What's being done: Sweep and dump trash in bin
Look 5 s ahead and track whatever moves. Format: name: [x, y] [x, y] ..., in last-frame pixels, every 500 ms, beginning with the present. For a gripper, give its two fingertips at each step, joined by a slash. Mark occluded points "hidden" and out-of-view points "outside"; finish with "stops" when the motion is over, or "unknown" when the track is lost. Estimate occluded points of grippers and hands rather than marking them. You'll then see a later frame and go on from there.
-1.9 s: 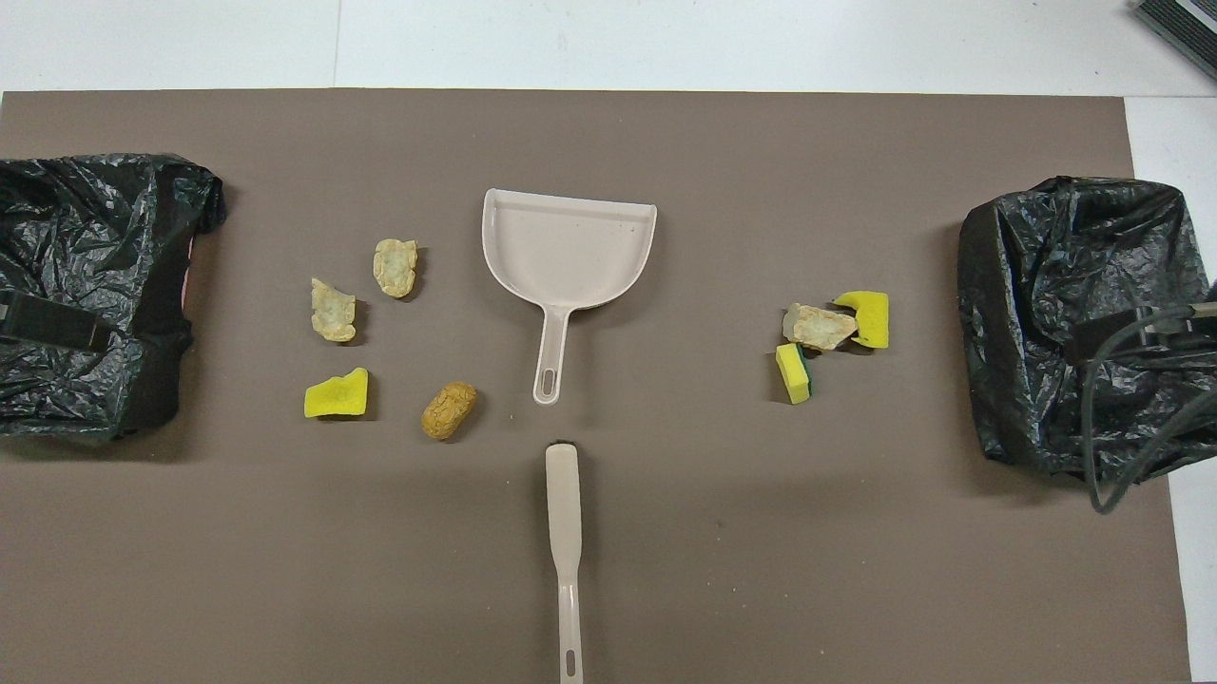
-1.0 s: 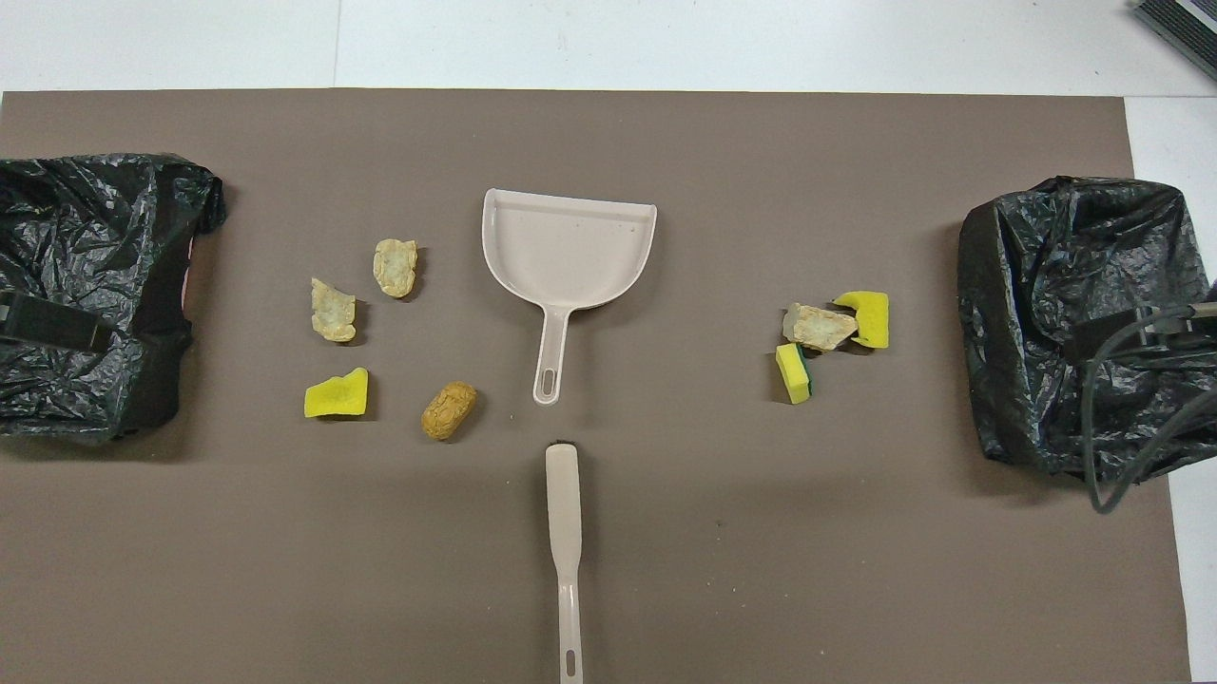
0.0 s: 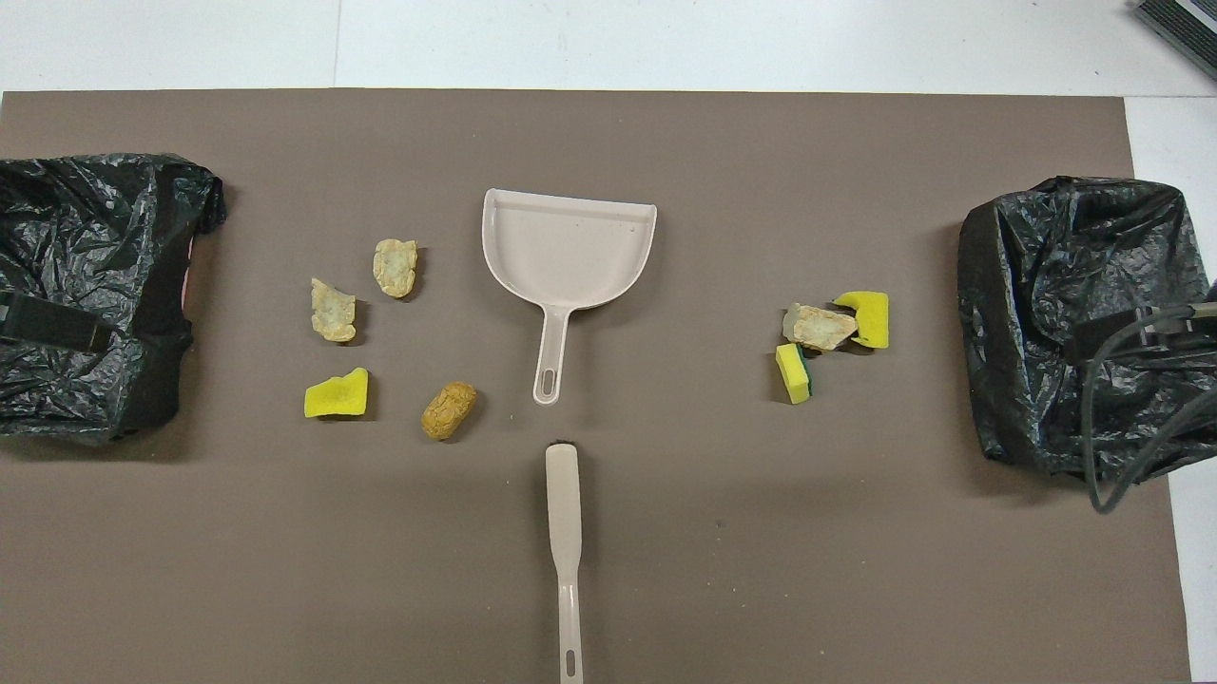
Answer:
beige hand brush: [565, 557] [565, 557] [565, 557] [565, 557] [565, 557] [565, 557] [565, 557] [565, 557] [565, 557] [557, 555] [485, 520]
robot's left gripper: [95, 337]/outside [96, 337]/outside [96, 337]/outside [115, 338]/[4, 319] [267, 380]/[164, 355] [450, 456]/[361, 432] [555, 542]/[476, 527] [589, 608]/[517, 593] [591, 619]/[523, 604] [567, 615]/[547, 610] [528, 632]/[508, 626]
robot's right gripper: [1178, 346]/[1072, 351] [1178, 346]/[1072, 351] [1174, 347]/[1069, 352] [1178, 368]/[1072, 374] [1199, 394]/[1090, 399] [1170, 379]/[1062, 387] [1062, 334]/[963, 340] [913, 309]/[826, 304] [780, 313]/[699, 299] [735, 302]/[657, 290] [735, 300]/[657, 288]

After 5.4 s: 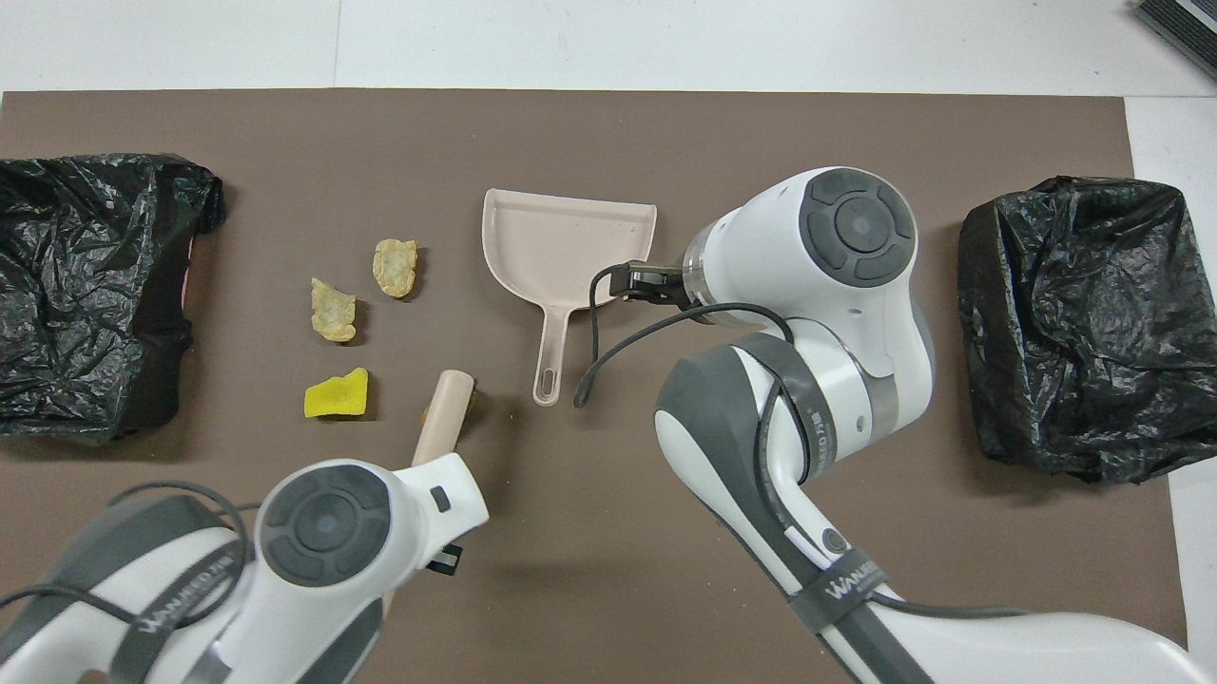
beige dustpan: [567, 260] [567, 260] [567, 260] [566, 260] [571, 259] [601, 244] [633, 265] [643, 344] [630, 355] [616, 363] [608, 363]
beige hand brush: [420, 488] [316, 415] [260, 376] [286, 378] [330, 381] [330, 342] [312, 296] [324, 288] [361, 343] [361, 371] [329, 417]
pale bread piece with orange crust: [333, 310] [333, 310] [333, 310] [361, 321] [401, 335] [415, 339] [416, 339] [415, 338] [431, 364] [443, 374] [445, 374]
pale bread piece: [394, 266] [394, 266] [394, 266] [394, 266] [394, 266] [394, 266] [394, 266] [401, 278] [446, 318] [464, 332] [466, 332]
yellow sponge piece: [337, 393] [337, 393] [337, 393] [353, 397] [376, 400] [386, 399] stops
robot's left gripper: [415, 549]/[393, 543] [306, 464]/[283, 461] [256, 422]/[233, 421] [269, 425]/[247, 423] [331, 444]/[312, 435] [294, 393]/[276, 380] [273, 325]/[257, 312] [284, 332]/[270, 318] [331, 395]/[315, 383] [350, 422]/[331, 413] [306, 473]/[280, 473]
robot's right gripper: [706, 302]/[630, 292] [620, 315]/[548, 308] [580, 342]/[524, 341] [577, 341]/[532, 339] [573, 342]/[550, 341] [624, 324]/[601, 328] [723, 289]/[705, 304] [747, 348]/[740, 372] [720, 337]/[720, 360] [705, 345]/[706, 369] [696, 335]/[698, 357]

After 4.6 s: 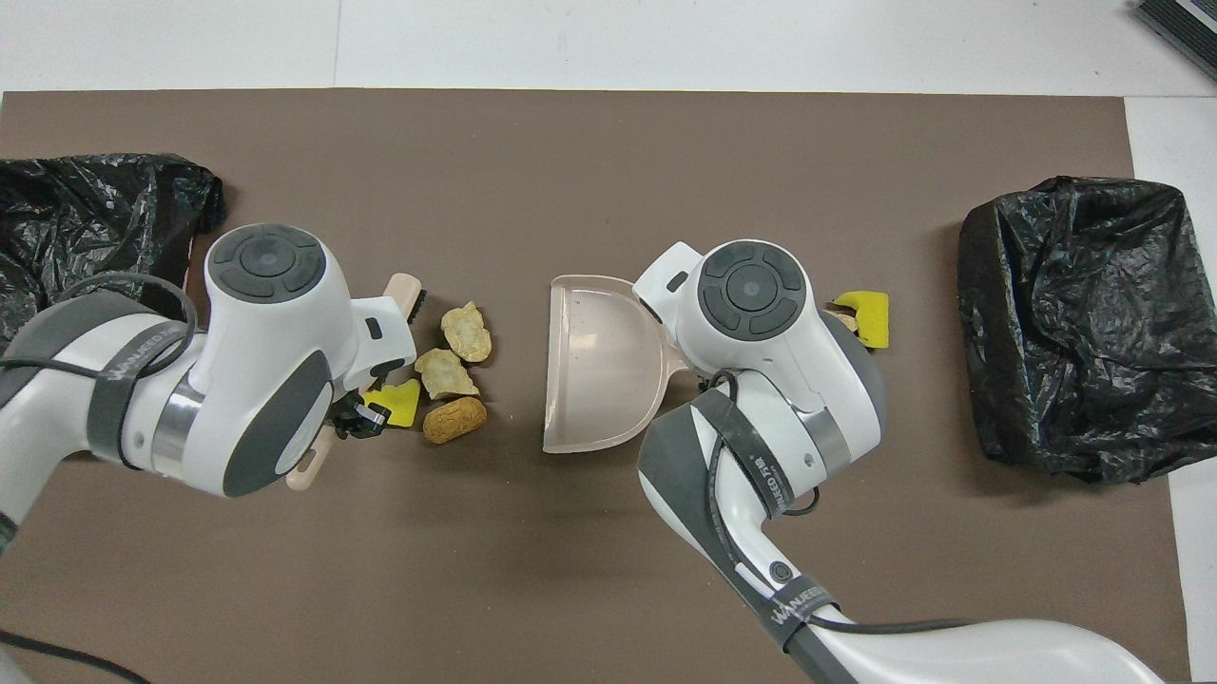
beige dustpan: [614, 365] [607, 362] [603, 361] [596, 362] [582, 363] stops
beige hand brush: [359, 374] [323, 425] [329, 466] [409, 463] [501, 457] [536, 432] [469, 387] [423, 358] [442, 366] [506, 407] [483, 420]
pale bread piece with orange crust: [445, 374] [445, 374] [445, 374] [478, 359] [517, 329] [545, 307] [529, 299] [521, 295] [545, 305] [594, 323] [583, 326]
pale bread piece: [466, 332] [466, 332] [466, 332] [481, 316] [487, 306] [487, 304] [487, 304] [487, 304] [512, 317] [565, 345] [554, 353]
yellow sponge piece: [392, 403] [391, 403] [391, 403] [435, 388] [527, 368] [586, 349] [579, 345] [576, 344] [585, 347] [601, 357] [601, 359]
brown nugget: [454, 420] [454, 420] [454, 420] [471, 417] [547, 413] [589, 397] stops
robot's left gripper: [341, 428]/[320, 420] [309, 480]/[284, 482] [354, 509]/[332, 518] [444, 510]/[424, 519] [528, 499]/[508, 505] [570, 494]/[549, 496] [470, 432]/[449, 430] [402, 404]/[382, 398] [417, 409]/[398, 401] [497, 463]/[478, 453] [488, 476]/[466, 470]
robot's right gripper: [704, 345]/[705, 368] [695, 335]/[698, 357] [694, 335]/[696, 358] [687, 335]/[690, 358] [671, 341]/[673, 364] stops

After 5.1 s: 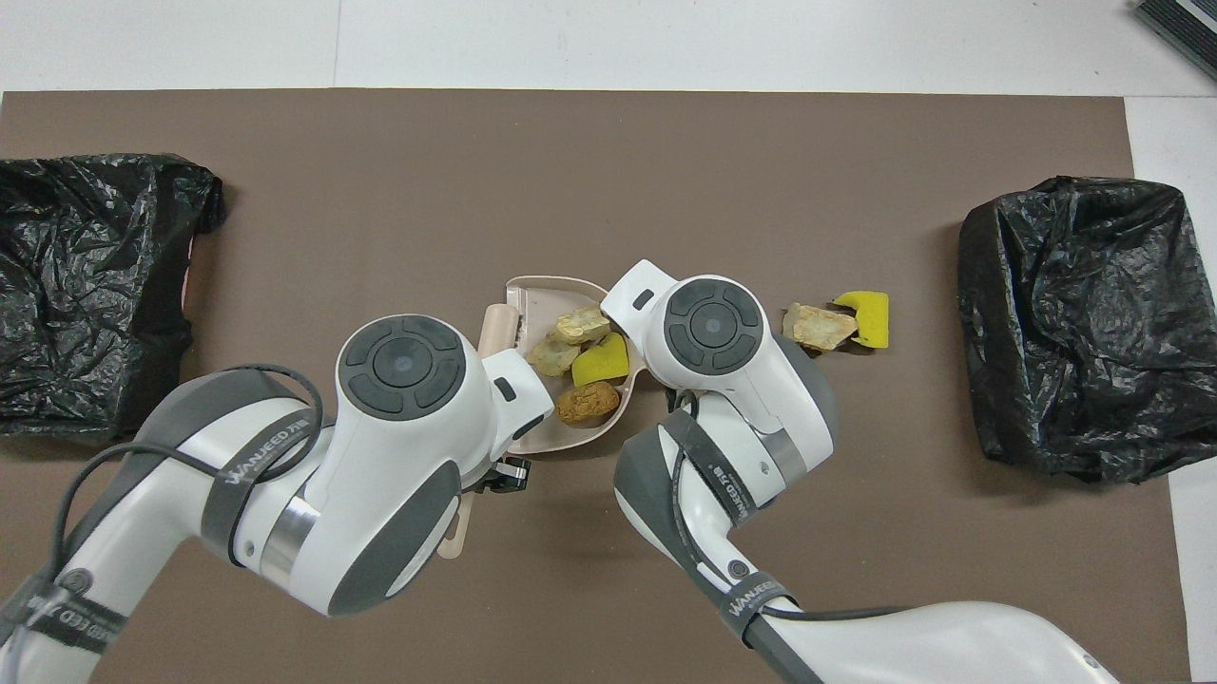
beige dustpan: [578, 363] [609, 337] [681, 316] [792, 319] [976, 346] [1127, 355] [1204, 332] [1213, 315] [1207, 300] [1201, 296] [1198, 280]
beige hand brush: [477, 424] [443, 463] [493, 532] [531, 588] [543, 605] stops
pale bread piece with orange crust: [580, 327] [613, 296] [661, 249] [765, 247] [937, 271] [1086, 277] [1159, 258] [1141, 261] [1080, 287] [1067, 296] [1067, 296]
pale bread piece: [551, 355] [584, 328] [650, 300] [763, 305] [944, 331] [1091, 339] [1159, 317] [1157, 291] [1144, 250] [1087, 254] [1076, 256]
yellow sponge piece: [601, 359] [635, 333] [709, 314] [821, 315] [999, 337] [1145, 348] [1209, 332] [1207, 317] [1195, 300] [1188, 300] [1181, 290]
brown nugget: [588, 403] [620, 377] [694, 362] [810, 364] [997, 390] [1142, 401] [1205, 382] [1183, 367] [1128, 359] [1118, 359] [1118, 359]
robot's left gripper: [478, 480]/[456, 476] [445, 519]/[421, 518] [498, 588]/[475, 588] [544, 658]/[522, 657] [551, 674]/[530, 674] [553, 677]/[531, 676] [561, 667]/[530, 664] [585, 554]/[510, 546] [503, 386]/[423, 374] [351, 338]/[257, 320] [197, 375]/[86, 355]
robot's right gripper: [669, 343]/[670, 365] [707, 315]/[708, 339] [792, 292]/[794, 319] [916, 283]/[921, 309] [1092, 304]/[1100, 332] outside outside outside outside outside outside

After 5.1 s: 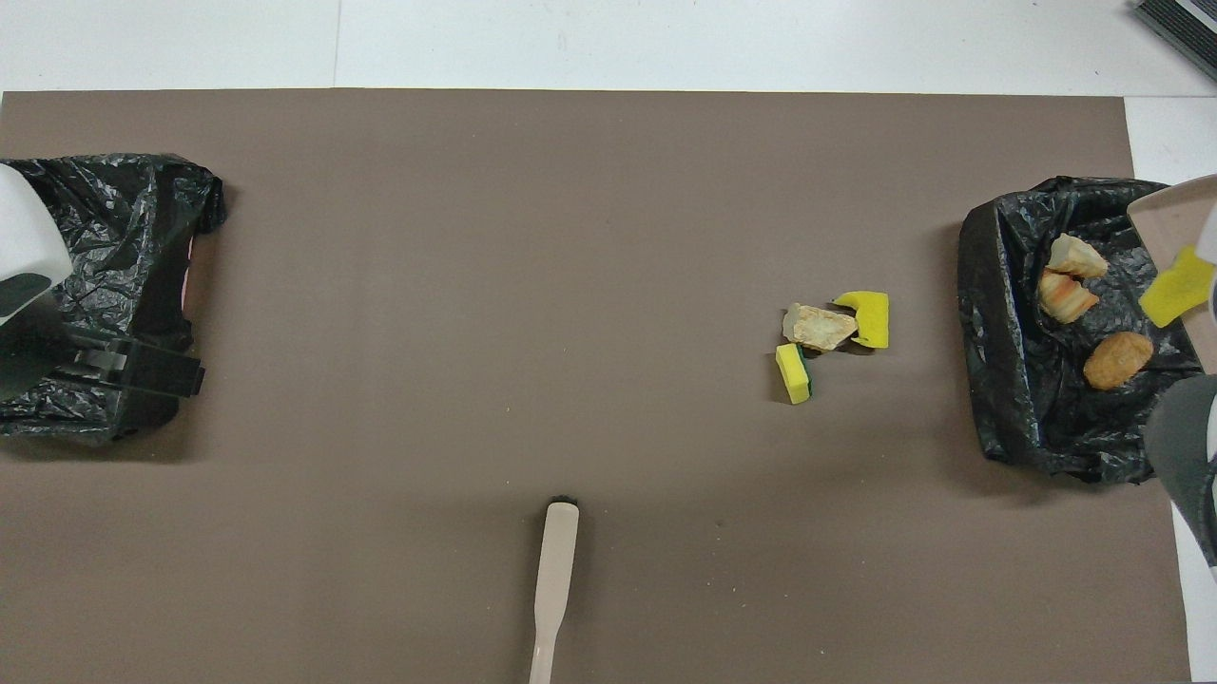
beige dustpan: [1198, 276] [1202, 308] [1199, 318] [1182, 315] [1101, 339] [969, 329] [823, 301] [744, 279] [677, 277] [613, 284] [572, 282]
yellow sponge piece: [1179, 287] [1172, 312] [1151, 319] [1128, 313] hidden [1131, 313] hidden [1131, 313] stops
robot's left gripper: [190, 378]/[79, 358] [163, 356]/[51, 341] [142, 331]/[28, 318] [136, 328]/[21, 313] [133, 333]/[19, 318] [120, 332]/[5, 320] [106, 333]/outside [111, 343]/outside stops
robot's right gripper: outside outside outside outside outside [1106, 311]/[1107, 341] [958, 326]/[949, 354] [844, 352]/[824, 371] [744, 355]/[719, 364] [650, 370]/[626, 374] [589, 357]/[565, 359]

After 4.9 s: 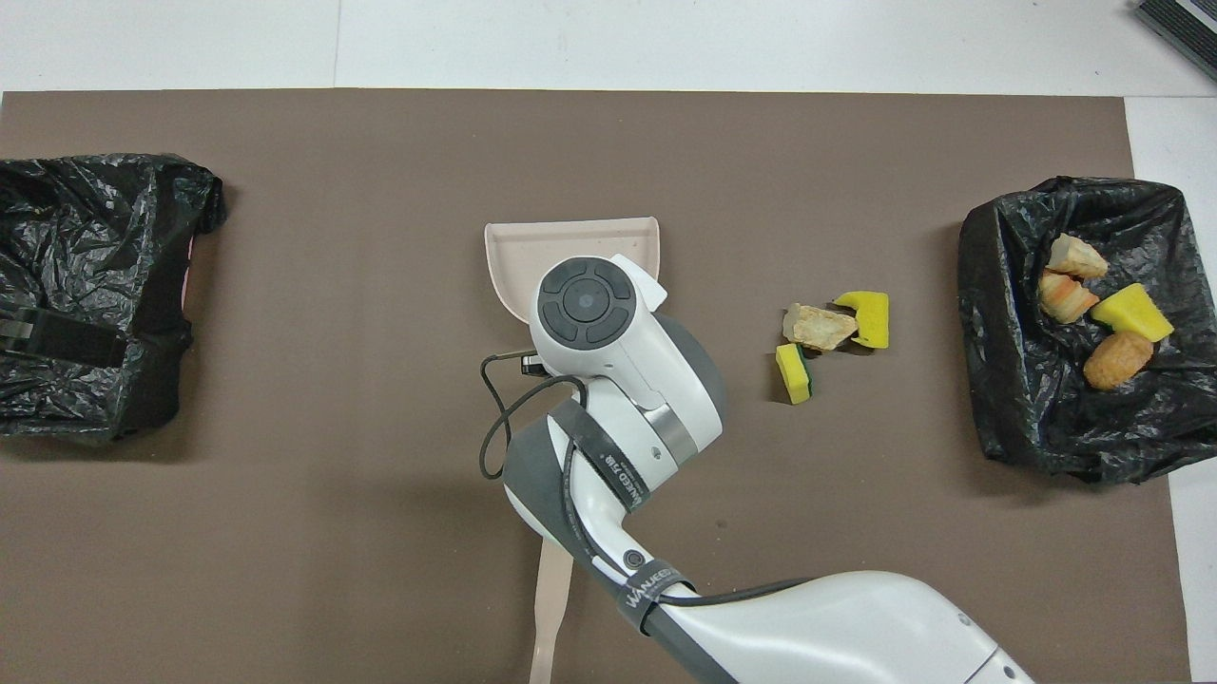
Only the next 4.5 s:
robot's left gripper: [111, 350]/outside [113, 348]/outside [147, 321]/[35, 298] [277, 274]/[177, 252] [428, 270]/[337, 257] [562, 312]/[484, 307] [586, 338]/[514, 339] [609, 358]/[540, 362] [604, 355]/[540, 359] [585, 355]/[562, 357]
robot's right gripper: [593, 365]/[570, 367] [602, 330]/[543, 336] [617, 331]/[544, 339] [659, 407]/[579, 415] [634, 547]/[553, 541] [597, 629]/[521, 613] [594, 658]/[521, 640] [588, 658]/[516, 642] [576, 666]/[521, 654] [567, 670]/[547, 667]

